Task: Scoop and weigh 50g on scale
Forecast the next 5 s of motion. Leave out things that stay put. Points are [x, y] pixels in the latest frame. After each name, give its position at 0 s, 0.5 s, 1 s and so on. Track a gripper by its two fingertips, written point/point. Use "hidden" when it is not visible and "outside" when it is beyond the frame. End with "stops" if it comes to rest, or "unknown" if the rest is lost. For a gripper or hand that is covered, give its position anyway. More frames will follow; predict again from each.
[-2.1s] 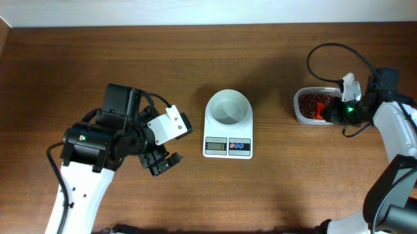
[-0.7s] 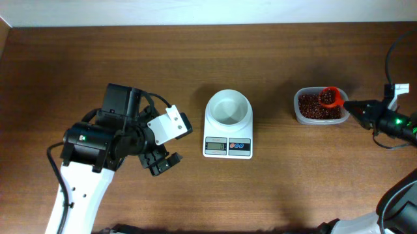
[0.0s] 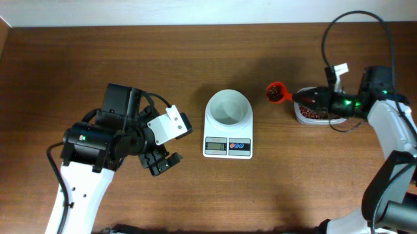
red scoop: [281, 94] [251, 95] [244, 96] [243, 96] [241, 96] [240, 97] [242, 98] [240, 99] stops
robot's right gripper: [293, 97]/[293, 97] [262, 96]/[262, 96] [255, 98]/[255, 98] [255, 97]/[255, 97] [252, 98]/[252, 98] [251, 99]/[251, 99] stops

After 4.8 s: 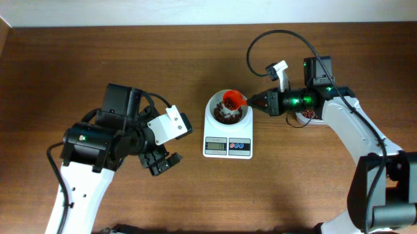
robot's right gripper: [248, 102]/[248, 102] [251, 102]/[251, 102] [252, 103]/[252, 103] [252, 104]/[252, 104] [248, 106]/[248, 106] [244, 107]/[244, 107] [244, 104]/[244, 104] [240, 104]/[240, 104] [309, 82]/[309, 82] [330, 101]/[330, 101] [333, 108]/[333, 108]

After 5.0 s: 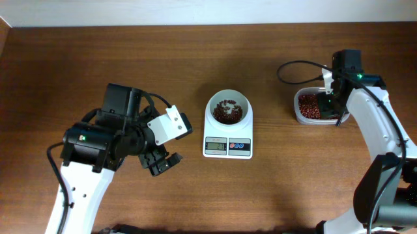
red scoop: hidden [327, 110] [332, 109] [336, 107] [337, 106] [327, 103] [300, 97] [264, 99] [245, 95] [240, 97] [241, 96]
robot's right gripper: [333, 108]/[333, 108] [327, 111]/[327, 111] [336, 112]/[336, 112] [345, 109]/[345, 109] [344, 109]/[344, 109] [348, 107]/[348, 107] [332, 98]/[332, 98] [276, 101]/[276, 101] [259, 96]/[259, 96] [255, 97]/[255, 96] [254, 98]/[254, 97]

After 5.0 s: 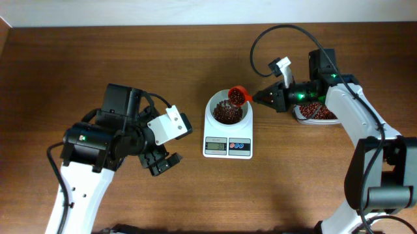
red scoop: [241, 96] [236, 99] [233, 101] [236, 101] [236, 102] [236, 102] [237, 103] [232, 103] [233, 104] [236, 102] [238, 102]
robot's right gripper: [254, 98]/[254, 97] [243, 100]/[243, 99] [243, 101]/[243, 101] [246, 102]/[246, 102] stops

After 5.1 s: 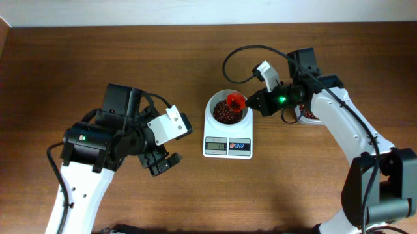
red scoop: [238, 102] [235, 101] [233, 100] [238, 99] [238, 98] [238, 98] [233, 96] [236, 93] stops
robot's right gripper: [247, 103]/[247, 103] [245, 106]/[245, 105] [241, 101]/[242, 100] [243, 99]/[243, 98] [243, 98]/[243, 98] [245, 100]/[245, 100] [246, 95]/[246, 95] [243, 96]/[243, 96] stops

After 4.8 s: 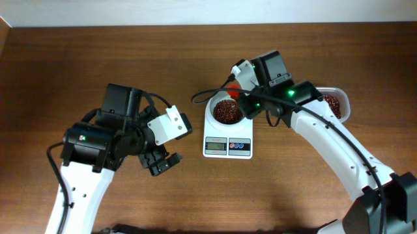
red scoop: [235, 91] [234, 94] [234, 94] [233, 94] [260, 96] [287, 98] [309, 100] [309, 103] [306, 106] [285, 102] [264, 97]
robot's right gripper: [241, 97]/[241, 97] [241, 100]/[241, 100] [241, 100]/[241, 99] [239, 99]/[239, 99] [302, 82]/[302, 82] [317, 97]/[317, 97] [316, 101]/[316, 101] [317, 108]/[317, 108] [308, 107]/[308, 107] [323, 105]/[323, 106] [300, 96]/[300, 96]

